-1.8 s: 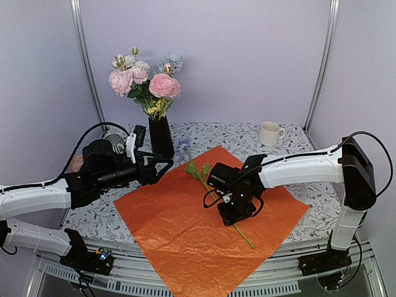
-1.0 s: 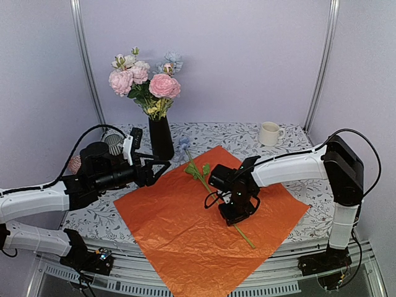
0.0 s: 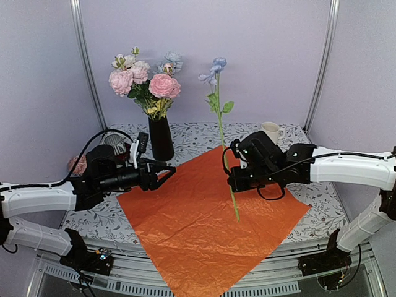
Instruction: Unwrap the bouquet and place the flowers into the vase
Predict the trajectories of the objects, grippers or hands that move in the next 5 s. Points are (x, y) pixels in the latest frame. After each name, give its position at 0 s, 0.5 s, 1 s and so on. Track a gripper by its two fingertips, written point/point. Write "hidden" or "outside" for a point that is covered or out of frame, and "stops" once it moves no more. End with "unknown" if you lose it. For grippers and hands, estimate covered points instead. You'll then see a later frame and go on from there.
blue flower with long green stem: (222, 135) (196, 99) (184, 103) (172, 108) (139, 95) (105, 78) (111, 65) (113, 42) (122, 47) (132, 55) (140, 63)
robot's left gripper: (166, 165)/(175, 169) (183, 139)/(188, 144) (181, 115)/(185, 120) (172, 102)/(173, 103) (162, 103)/(162, 103) (109, 84)/(109, 84) (118, 72)/(118, 72) (119, 47)/(119, 47) (126, 52)/(126, 52) (136, 58)/(136, 58) (142, 61)/(142, 62)
robot's right gripper: (229, 182)/(229, 182) (204, 169)/(205, 169) (194, 178)/(194, 177) (192, 183)/(192, 182) (188, 187)/(198, 178) (229, 156)/(246, 150) (245, 144)/(269, 137) (243, 152)/(267, 143) (242, 156)/(265, 146) (244, 160)/(266, 150) (244, 159)/(266, 150)

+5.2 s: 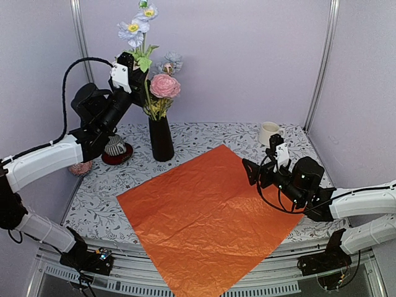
blue flower with long green stem: (143, 66) (149, 76) (151, 81) (151, 84) (151, 88) (152, 91) stops
robot's left gripper: (145, 69)/(146, 69) (152, 83)/(152, 83) (152, 88)/(152, 88) (154, 95)/(154, 95) (152, 96)/(152, 96) (150, 104)/(157, 105) (142, 119)/(151, 120) (122, 137)/(142, 140) (97, 148)/(118, 146) (90, 154)/(110, 153) (95, 150)/(116, 152)
robot's right gripper: (243, 160)/(266, 150) (243, 160)/(265, 150) (242, 161)/(264, 151) (241, 162)/(263, 152) (241, 162)/(263, 152) (241, 163)/(263, 153) (241, 163)/(263, 153) (249, 156)/(274, 150) (295, 148)/(319, 153) (299, 155)/(320, 155) (298, 155)/(318, 154)

